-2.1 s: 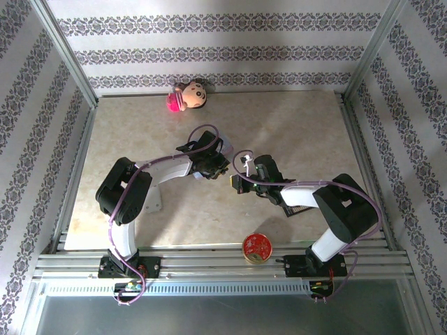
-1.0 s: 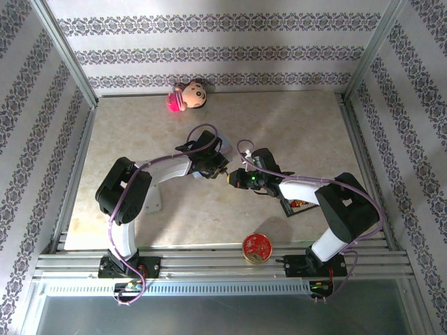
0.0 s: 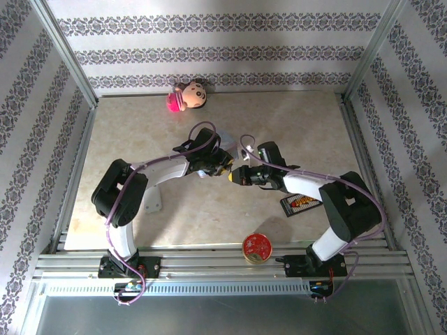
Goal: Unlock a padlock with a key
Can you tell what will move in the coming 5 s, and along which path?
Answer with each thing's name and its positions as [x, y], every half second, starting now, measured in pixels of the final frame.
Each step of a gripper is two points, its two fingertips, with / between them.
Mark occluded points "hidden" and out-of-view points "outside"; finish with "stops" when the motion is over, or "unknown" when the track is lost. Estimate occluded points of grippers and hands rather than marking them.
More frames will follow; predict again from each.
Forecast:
small silver key: [230, 173] [237, 162] [244, 172] [239, 168] stops
robot's right gripper: [230, 176]/[230, 176] [237, 160]/[237, 160] [247, 171]/[247, 171] [242, 169]/[242, 169] [241, 166]/[241, 166] [238, 168]/[238, 168] [235, 168]/[235, 168] [239, 169]/[239, 169] stops

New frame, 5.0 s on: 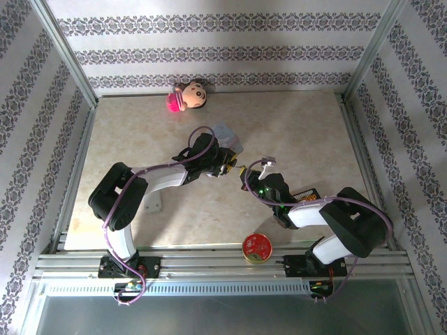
small silver key: [240, 167] [241, 165] [241, 164] [241, 162] [240, 161] [236, 160] [233, 162] [230, 164] stops
robot's left gripper: [235, 163]/[237, 158] [235, 163]/[237, 157] [235, 163]/[238, 157] [236, 162]/[238, 156] [235, 161]/[237, 155] [233, 160]/[235, 154] [230, 161]/[232, 155] [229, 161]/[232, 156] [227, 165]/[230, 160] [226, 163]/[229, 158] [229, 162]/[231, 157]
robot's right gripper: [242, 169]/[242, 169] [244, 165]/[244, 165] [244, 166]/[244, 166] [243, 163]/[243, 163] [241, 162]/[241, 162] [237, 161]/[237, 161] [234, 163]/[234, 163] [231, 166]/[231, 166] [226, 169]/[226, 169] [225, 164]/[225, 164] [226, 163]/[226, 163]

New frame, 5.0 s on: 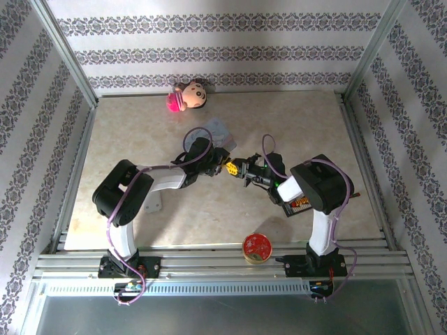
pale blue tin box: [212, 144] [212, 138] [223, 141] stops
small black padlock: [227, 161] [229, 159] [235, 163] [237, 162] [237, 162] hidden hidden hidden hidden hidden [227, 166]
small silver key: [229, 165] [231, 163] [237, 169] [240, 169] [240, 168] hidden hidden hidden hidden hidden [230, 172]
robot's left gripper: [229, 162]/[231, 157] [230, 161]/[233, 152] [228, 186]/[236, 166] [212, 173]/[225, 155] [199, 143]/[220, 133] [221, 174]/[235, 167] [235, 169]/[246, 162] [241, 158]/[242, 157] [235, 159]/[236, 158] [233, 165]/[234, 165] [232, 167]/[233, 166]
robot's right gripper: [226, 163]/[226, 163] [227, 156]/[227, 156] [237, 162]/[236, 164] [241, 161]/[241, 170] [245, 162]/[255, 165] [261, 169]/[272, 171] [269, 172]/[281, 174] [268, 173]/[279, 174] [255, 179]/[264, 178] [239, 175]/[247, 171] [233, 173]/[240, 168]

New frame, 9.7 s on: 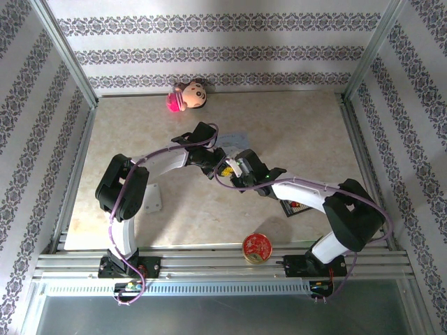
pale blue tin box: [228, 150] [226, 147] [226, 148] [225, 147] [217, 143] [218, 142] [216, 141] [219, 141] stops
small black padlock: [230, 171] [228, 170] [228, 170] [230, 169] [234, 163] [230, 161] [230, 161] [235, 158] [237, 153] [244, 152] [266, 154]
small silver key: [233, 175] [231, 174] [232, 173] [233, 172] [237, 167] [232, 167] [232, 167] [236, 165] [237, 160] [242, 159] [263, 161]
robot's left gripper: [233, 171]/[233, 171] [231, 170]/[231, 170] [231, 170]/[231, 170] [232, 168]/[232, 168] [230, 176]/[239, 161] [208, 144]/[227, 132] [188, 147]/[210, 142] [195, 149]/[212, 145] [204, 150]/[217, 146] [207, 151]/[219, 147] [195, 137]/[204, 134]
robot's right gripper: [234, 177]/[237, 175] [233, 175]/[234, 175] [234, 174]/[234, 174] [234, 172]/[234, 172] [236, 166]/[236, 166] [231, 166]/[231, 166] [230, 165]/[230, 165] [235, 163]/[235, 163] [238, 157]/[238, 157] [238, 151]/[238, 151] [264, 160]/[264, 160]

